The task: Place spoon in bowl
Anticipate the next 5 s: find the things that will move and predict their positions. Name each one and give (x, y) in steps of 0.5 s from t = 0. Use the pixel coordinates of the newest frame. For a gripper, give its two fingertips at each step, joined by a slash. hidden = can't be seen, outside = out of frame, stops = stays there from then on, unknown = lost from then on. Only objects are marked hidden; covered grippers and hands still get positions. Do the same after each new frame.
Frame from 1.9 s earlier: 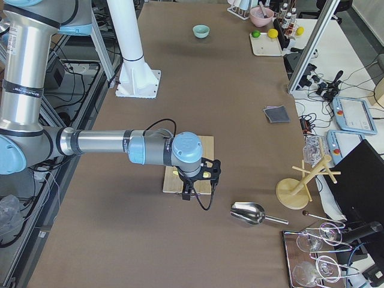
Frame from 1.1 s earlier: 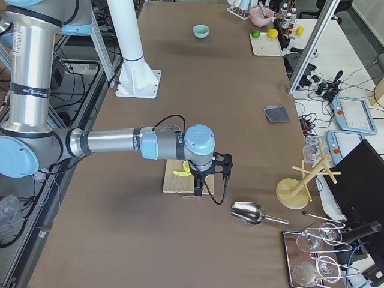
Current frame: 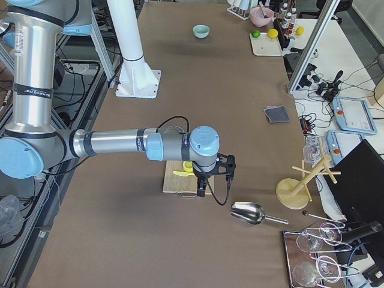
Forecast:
robot's left gripper: outside outside outside outside outside outside outside (215, 4)/(213, 7) (212, 14)/(209, 17) (207, 23)/(205, 25) (204, 27)/(202, 29)
robot's right gripper: (204, 171)/(201, 192) (204, 171)/(202, 192) (204, 171)/(202, 192) (204, 171)/(202, 192) (204, 172)/(202, 193) (206, 170)/(204, 191) (213, 162)/(213, 183) (213, 159)/(213, 178) (213, 153)/(212, 172) stops

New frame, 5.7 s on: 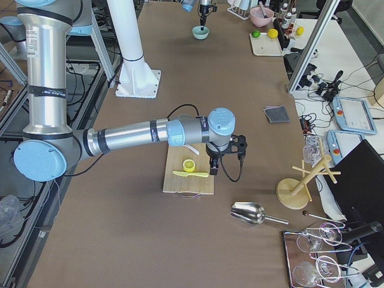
mint green bowl: (200, 32) (206, 39) (212, 46) (218, 53) (213, 68) (211, 75) (210, 78) stops
robot's left gripper: (202, 31)/(201, 32) (205, 32)/(205, 32) (214, 36)/(214, 36) (216, 55)/(216, 55) (211, 70)/(211, 70) (207, 77)/(207, 78) (208, 75)/(208, 77) (215, 58)/(216, 62) (222, 46)/(222, 51) (224, 41)/(224, 47) (223, 41)/(223, 47)
robot's right gripper: (213, 152)/(212, 171) (215, 147)/(213, 166) (214, 140)/(214, 159) (214, 130)/(212, 147) (214, 124)/(210, 140) (214, 122)/(209, 137) (214, 121)/(209, 136) (212, 120)/(208, 135) (209, 120)/(203, 134) (202, 131)/(195, 145) (200, 135)/(191, 148)

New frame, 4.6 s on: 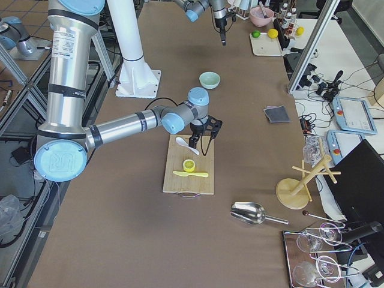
white spoon: (187, 145) (187, 145) (187, 145) (187, 145) (187, 145) (187, 145) (187, 145) (187, 143) (188, 138) (196, 122) (208, 98)
robot's right gripper: (202, 134)/(194, 147) (199, 135)/(190, 147) (196, 138)/(188, 150) (195, 141)/(187, 153) (198, 142)/(190, 154) (198, 142)/(190, 152) (197, 144)/(190, 153) (193, 148)/(189, 153) (192, 144)/(190, 146) (200, 123)/(198, 125) (215, 96)/(213, 98)

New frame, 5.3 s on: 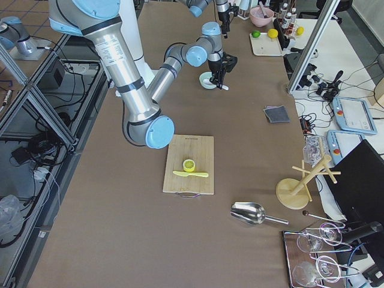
white spoon: (215, 85) (216, 80) (217, 77) (216, 79) (215, 80) (214, 81) hidden hidden hidden hidden (214, 81)
robot's left gripper: (228, 32)/(226, 38) (229, 25)/(226, 31) (229, 25)/(226, 31) (229, 25)/(226, 32) (229, 25)/(226, 32) (229, 26)/(226, 33) (230, 23)/(227, 30) (231, 5)/(228, 11) outside outside outside
robot's right gripper: (221, 85)/(219, 87) (223, 74)/(222, 76) (221, 76)/(220, 78) (219, 77)/(218, 79) (216, 77)/(216, 79) (218, 75)/(217, 80) (221, 70)/(219, 80) (219, 85)/(219, 96) (216, 112)/(218, 125) (209, 138)/(211, 155) (210, 169)/(210, 189)

